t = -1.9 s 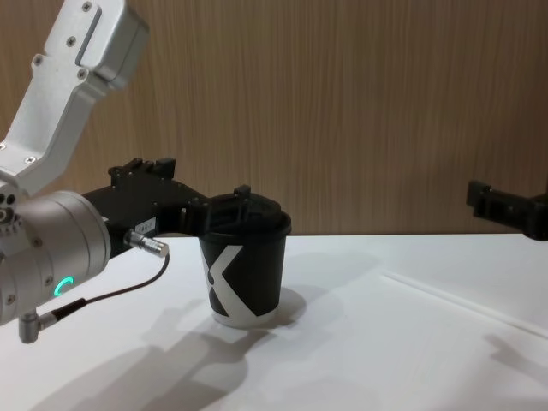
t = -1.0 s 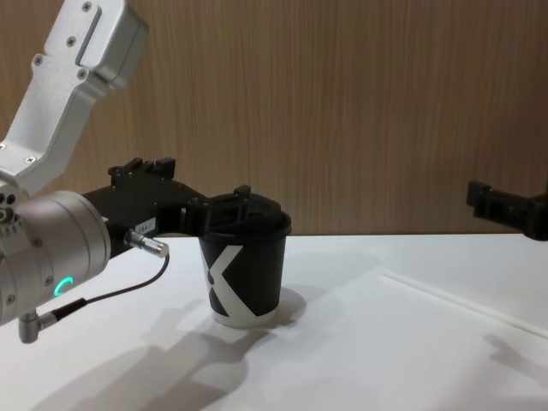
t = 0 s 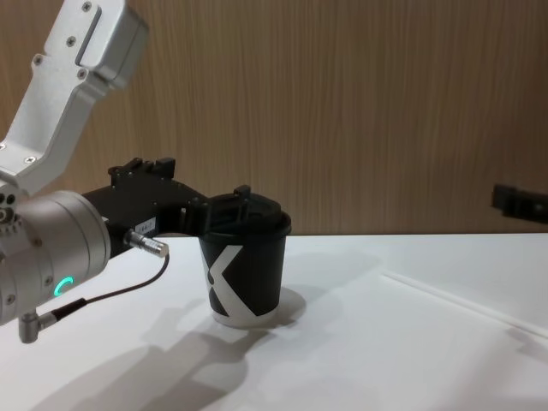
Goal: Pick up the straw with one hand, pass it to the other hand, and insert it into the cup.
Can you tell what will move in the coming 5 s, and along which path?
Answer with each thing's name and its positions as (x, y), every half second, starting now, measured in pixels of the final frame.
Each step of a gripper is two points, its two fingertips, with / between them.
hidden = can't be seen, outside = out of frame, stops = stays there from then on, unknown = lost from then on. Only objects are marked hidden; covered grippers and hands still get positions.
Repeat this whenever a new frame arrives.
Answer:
right gripper: (498, 197)/(546, 193) (511, 229)/(546, 223) (524, 261)/(546, 253) (530, 285)/(546, 275) (527, 299)/(546, 287) (524, 312)/(546, 299) (520, 323)/(546, 309) (519, 326)/(546, 309) (522, 327)/(546, 313) (530, 330)/(539, 324) (533, 335)/(539, 331)

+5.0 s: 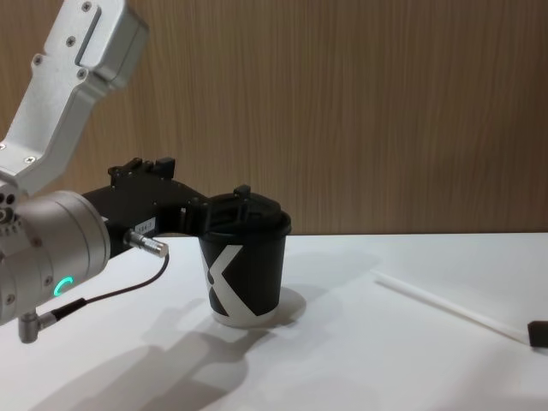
white straw: (462, 310) (467, 266) (475, 171) (453, 119) (431, 66) (409, 14) (405, 11) (401, 8) stops
left gripper: (245, 196)/(169, 168) (245, 196)/(169, 168) (245, 195)/(169, 167) (256, 143)/(180, 126) (268, 90)/(190, 86) (279, 38)/(201, 45) outside outside outside outside outside
right gripper: (533, 335)/(539, 331) (535, 293)/(540, 289) (539, 202)/(544, 199) (510, 149)/(516, 144) (481, 96)/(488, 89) (452, 43)/(460, 33) (446, 38)/(454, 29) (440, 33)/(447, 24) stops

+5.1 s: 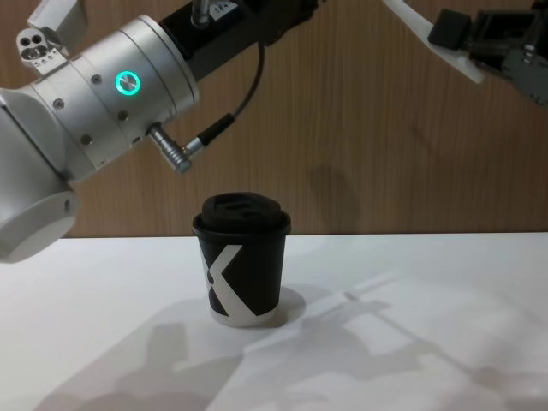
white straw: (399, 8) (399, 8) (399, 8) (396, 9) (382, 15) (353, 20) (302, 20) (251, 27) (224, 54) (216, 65) (209, 77)
right gripper: (437, 33)/(445, 22) (437, 33)/(445, 22) (437, 33)/(445, 22) (436, 34)/(441, 21) (437, 43)/(423, 15) (442, 49)/(415, 9) (446, 52)/(414, 5) stops

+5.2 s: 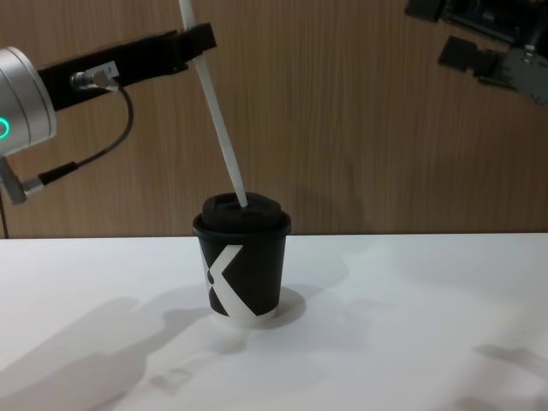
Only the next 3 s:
white straw: (205, 81) (212, 86) (219, 95) (232, 121) (237, 150) (242, 179) (247, 208)
left gripper: (208, 36)/(197, 38) (216, 44)/(205, 45) (223, 57)/(212, 57) (238, 80)/(226, 78) (246, 98)/(211, 90) (254, 116)/(197, 103) (262, 134)/(182, 116)

